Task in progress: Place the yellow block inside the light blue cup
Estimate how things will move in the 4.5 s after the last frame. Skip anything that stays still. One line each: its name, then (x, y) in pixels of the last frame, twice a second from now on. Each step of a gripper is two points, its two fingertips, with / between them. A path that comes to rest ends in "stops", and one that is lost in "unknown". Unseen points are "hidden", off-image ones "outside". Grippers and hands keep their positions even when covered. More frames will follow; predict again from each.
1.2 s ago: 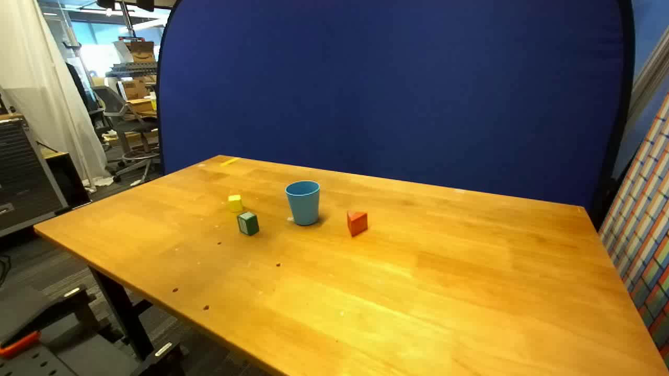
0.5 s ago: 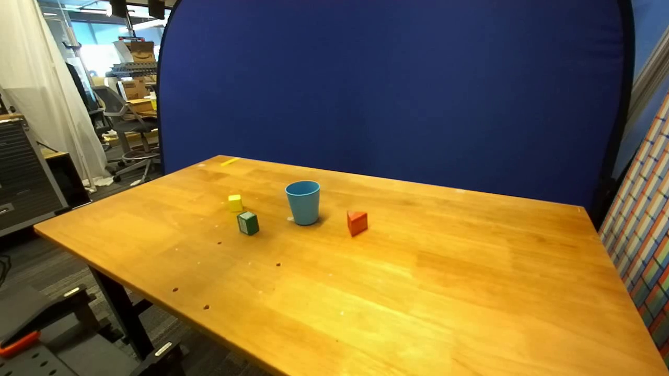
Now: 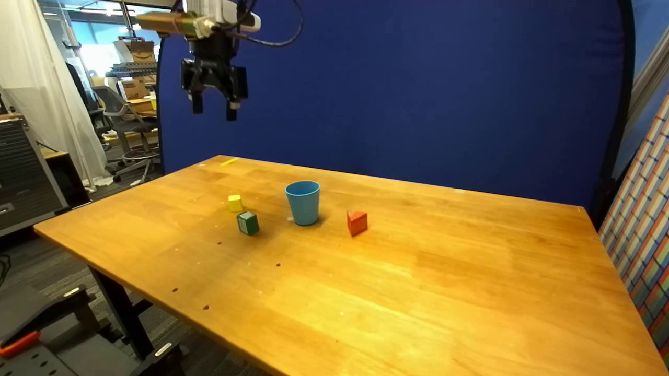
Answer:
yellow block: (235, 203) (235, 203) (235, 203) (235, 202) (232, 202) (242, 179) (259, 151) (287, 143) (301, 161) hidden
gripper: (232, 121)/(200, 115) (246, 173)/(216, 165) (250, 195)/(222, 184) (251, 210)/(224, 198) (241, 211)/(226, 203) (246, 200)/(234, 193) (264, 154)/(252, 147) (300, 146)/(289, 139) (311, 172)/(302, 162) (308, 190)/(300, 178)

